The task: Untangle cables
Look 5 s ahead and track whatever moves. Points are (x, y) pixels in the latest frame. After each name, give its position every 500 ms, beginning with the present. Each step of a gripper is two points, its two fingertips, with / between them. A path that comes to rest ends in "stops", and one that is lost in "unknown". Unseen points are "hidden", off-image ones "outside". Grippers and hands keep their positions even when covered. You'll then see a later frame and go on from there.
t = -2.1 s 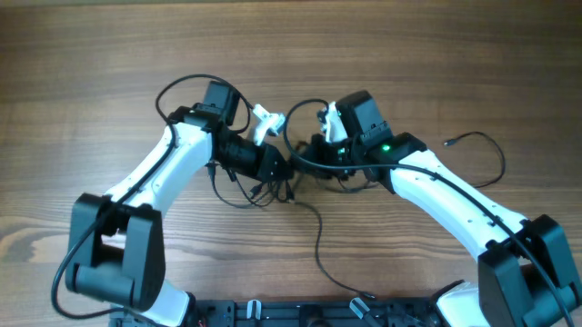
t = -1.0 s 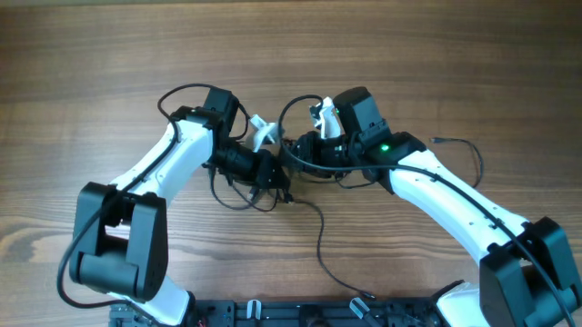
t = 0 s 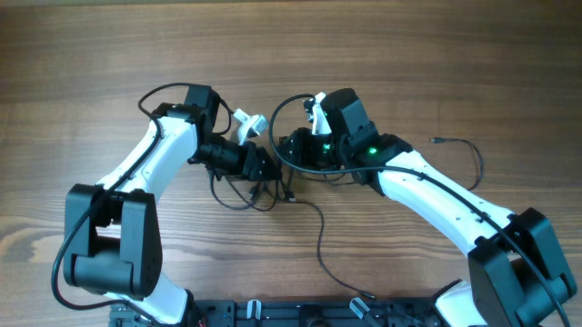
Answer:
long thin black cable: (346, 197) (346, 197) (347, 198) (347, 198) (344, 196) (339, 195) (368, 152) (404, 144) (390, 147) (366, 149) (352, 139)
thick black cable: (256, 181) (257, 181) (260, 180) (261, 179) (258, 177) (257, 176) (259, 144) (267, 148) (275, 143) (280, 137) (273, 141)
short thin black cable: (271, 177) (272, 179) (275, 180) (277, 178) (273, 167) (272, 166) (277, 148) (289, 152) (294, 147) stops
robot's left gripper: (269, 176)/(280, 176) (271, 176)/(282, 177) (286, 176)/(287, 176) (270, 182)/(270, 182) (249, 148)/(250, 148) (245, 149)/(246, 149) (160, 152)/(160, 152) (130, 159)/(130, 158) (128, 139)/(128, 139) (238, 130)/(259, 125) (275, 133)/(296, 132)
robot's right gripper: (277, 151)/(284, 152) (287, 161)/(288, 161) (285, 165)/(285, 165) (355, 180)/(355, 180) (385, 115)/(393, 117) (295, 159)/(311, 150) (452, 97)/(453, 98) (560, 102)/(561, 102) (566, 89)/(567, 90) (365, 77)/(365, 77) (339, 66)/(339, 66)

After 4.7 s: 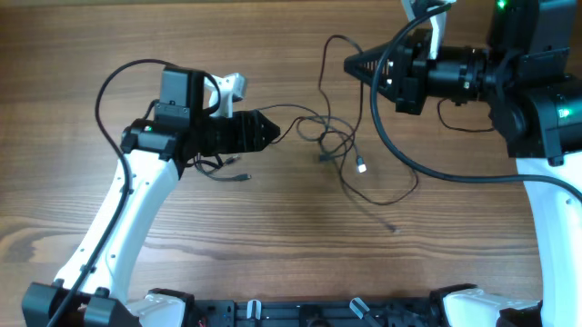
long thin black cable: (353, 141) (351, 138) (348, 136) (378, 113) (393, 115) (403, 135) (358, 161) (328, 171) (324, 159) (314, 167) (329, 150)
thick black cable: (270, 141) (275, 142) (280, 142) (223, 150) (227, 145) (227, 142) (244, 162) (247, 173) (235, 173) (226, 167) (231, 162)
short thin black cable: (291, 143) (294, 144) (293, 141) (255, 132) (271, 125) (291, 137) (289, 146) (283, 158) (273, 166) (223, 149) (259, 144)
robot's left gripper: (257, 133)/(278, 131) (281, 127)/(301, 127) (292, 135)/(292, 135) (181, 149)/(181, 149) (185, 118)/(185, 118) (181, 130)/(181, 130) (181, 132)/(183, 128) (271, 150)/(288, 146) (288, 162)/(288, 162) (193, 150)/(194, 149) (239, 121)/(239, 121)
robot's right gripper: (345, 64)/(345, 64) (339, 66)/(339, 66) (342, 66)/(342, 66) (542, 48)/(543, 48) (534, 53)/(534, 53) (555, 92)/(555, 93) (415, 64)/(415, 64) (354, 59)/(354, 58) (372, 42)/(372, 41) outside (399, 100)/(403, 100)

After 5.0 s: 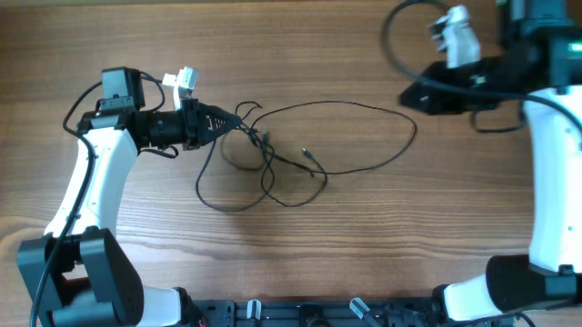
long thin black cable: (329, 150) (328, 150) (328, 149) (328, 145) (329, 141) (348, 136) (348, 114) (355, 119) (377, 138) stops
thick black cable: (231, 162) (232, 161) (233, 160) (233, 159) (233, 159) (212, 155) (229, 163) (231, 159) stops
short thin black cable: (259, 144) (261, 143) (261, 142) (259, 142) (256, 142) (223, 143) (268, 145) (270, 129) stops
robot's left gripper: (239, 121)/(239, 121) (241, 116)/(241, 116) (241, 117)/(241, 117) (241, 119)/(241, 119) (226, 118)/(226, 118) (166, 121)/(166, 121) (243, 159)/(263, 150) (278, 177)/(296, 175) (252, 174)/(274, 169) stops
robot's right gripper: (399, 100)/(403, 100) (310, 174)/(324, 175) (319, 170)/(335, 181) (307, 166)/(321, 181) (327, 181)/(328, 181) (395, 166)/(396, 166) (384, 119)/(384, 119) (404, 125)/(404, 125) (485, 140)/(485, 140) (457, 139)/(458, 139) (457, 139)/(458, 139)

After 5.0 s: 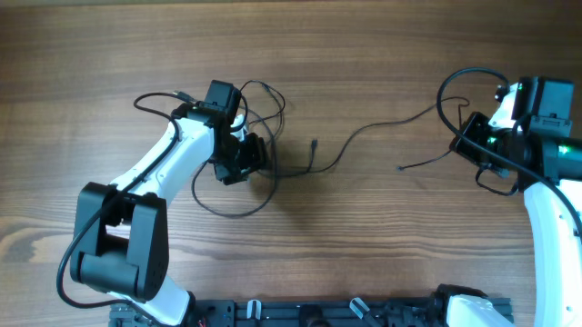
long thin black cable: (375, 139) (375, 139) (382, 145) (394, 154) (411, 167) (411, 182) (398, 197) (395, 202) (394, 205) stops
robot's left gripper: (249, 177)/(272, 168) (258, 162)/(280, 154) (272, 175)/(293, 162) (292, 162)/(292, 162) (393, 185)/(394, 185) (302, 152)/(322, 148) (278, 150)/(296, 144) stops
robot's right gripper: (457, 139)/(458, 139) (457, 139)/(458, 139) (457, 139)/(458, 140) (457, 140)/(457, 141) (456, 149)/(456, 149) (430, 185)/(430, 185) (402, 229)/(403, 229) (388, 224)/(407, 244) (404, 229)/(420, 246) (412, 227)/(421, 236) (416, 231)/(416, 232)

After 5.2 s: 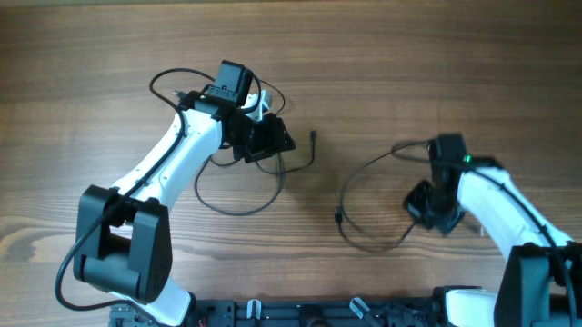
long thin black cable: (391, 203) (518, 102) (550, 104) (537, 140) (526, 167) (529, 162) stops
thick black cable: (231, 156) (231, 156) (231, 156) (231, 156) (231, 156) (231, 156) (231, 156) (231, 156) (239, 122) (326, 72) (318, 79)
short thin black cable: (265, 129) (265, 129) (265, 129) (265, 129) (265, 129) (265, 129) (265, 129) (265, 129) (273, 138) (326, 125) (317, 143)
robot's left gripper: (276, 153)/(294, 146) (271, 157)/(290, 151) (271, 159)/(289, 153) (271, 159)/(289, 153) (180, 172)/(197, 160) (155, 205)/(170, 187) (140, 197)/(159, 179) stops
robot's right gripper: (417, 218)/(417, 218) (578, 79)/(579, 79) outside (569, 91)/outside (385, 97)/(423, 102) (270, 158)/(308, 149) (263, 174)/(290, 173) (271, 181)/(293, 181) (299, 167)/(300, 167) (387, 34)/(387, 34) (338, 35)/(338, 35)

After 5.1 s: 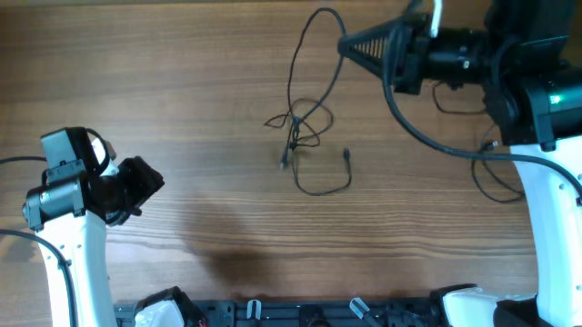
thick black cable: (310, 84) (306, 93) (332, 112) (380, 147) (395, 146) (458, 73) (435, 136) (441, 173) stops
robot's left gripper: (139, 197)/(160, 177) (238, 155)/(266, 143) (254, 170)/(285, 162) (241, 177)/(275, 169) (241, 177)/(275, 169) (240, 177)/(274, 169) stops
robot's right gripper: (340, 46)/(341, 46) (336, 52)/(336, 51) (346, 40)/(347, 40) (507, 102)/(507, 103) (459, 103)/(460, 103) outside (455, 73)/(456, 73) (444, 130)/(463, 136) (446, 124)/(482, 133) (449, 117)/(485, 130) (446, 134)/(464, 141)

